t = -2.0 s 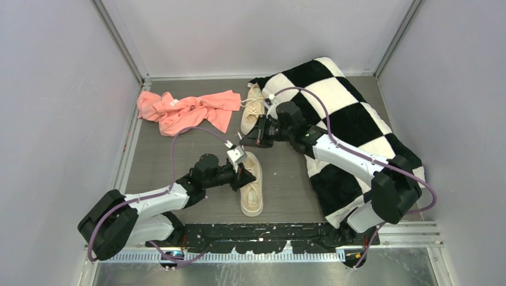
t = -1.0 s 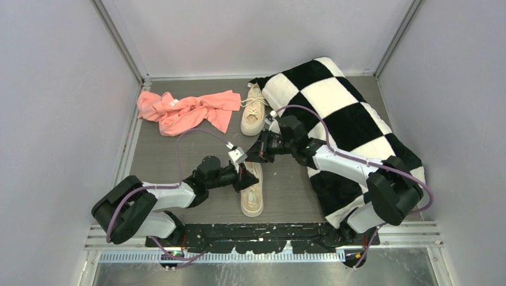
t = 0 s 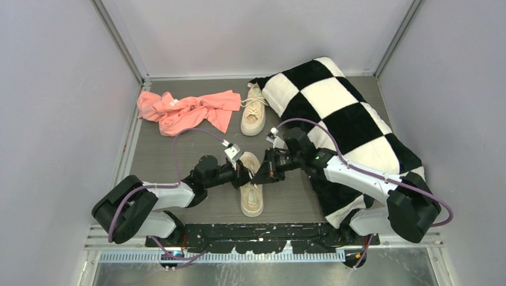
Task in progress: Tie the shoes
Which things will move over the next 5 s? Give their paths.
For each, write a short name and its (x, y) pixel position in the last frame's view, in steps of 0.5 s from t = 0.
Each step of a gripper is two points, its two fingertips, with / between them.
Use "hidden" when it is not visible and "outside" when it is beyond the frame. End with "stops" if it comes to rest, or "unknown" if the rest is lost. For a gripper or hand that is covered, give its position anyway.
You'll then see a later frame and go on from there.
robot's right gripper: (252, 183)/(252, 183) (259, 190)/(259, 190) (262, 196)/(263, 196) (264, 200)/(264, 200) (267, 205)/(267, 205) (269, 208)/(270, 208) (267, 198)/(275, 198) (252, 175)/(257, 178) (248, 171)/(249, 173) (251, 177)/(253, 179) (250, 177)/(251, 177)

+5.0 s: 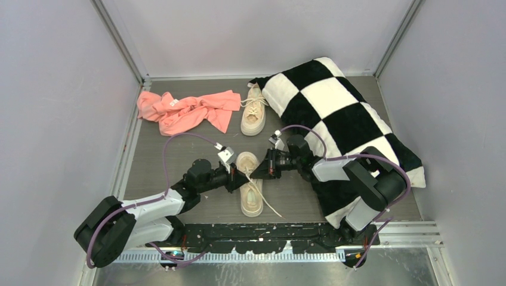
robot's right gripper: (250, 177)/(250, 177) (250, 177)/(250, 177) (255, 181)/(260, 183) (256, 196)/(262, 195) (258, 196)/(263, 195) (260, 196)/(260, 196) (260, 193)/(265, 192) (249, 176)/(253, 177) stops

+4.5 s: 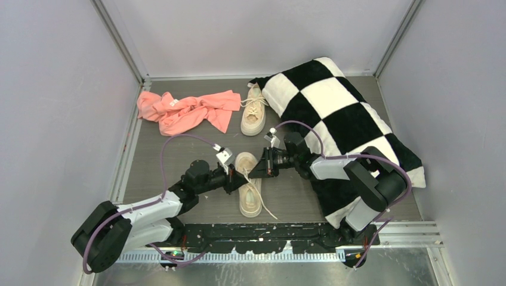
robot's right gripper: (248, 177)/(249, 177) (249, 177)/(249, 177) (251, 177)/(251, 178) (251, 177)/(251, 177) (251, 177)/(251, 177) (252, 178)/(252, 178) (253, 179)/(258, 180) (248, 185)/(254, 181) (247, 190)/(254, 185) (251, 187)/(252, 186) (253, 184)/(254, 183)

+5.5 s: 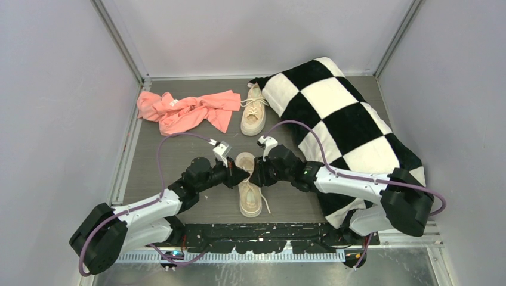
robot's right gripper: (250, 180)/(256, 177) (250, 178)/(255, 177) (252, 178)/(252, 178) (252, 178)/(253, 178) (255, 175)/(261, 174) (256, 171)/(261, 172) (253, 177)/(256, 177) (249, 178)/(252, 179) (249, 178)/(250, 179) (250, 175)/(253, 177) (250, 172)/(253, 175)

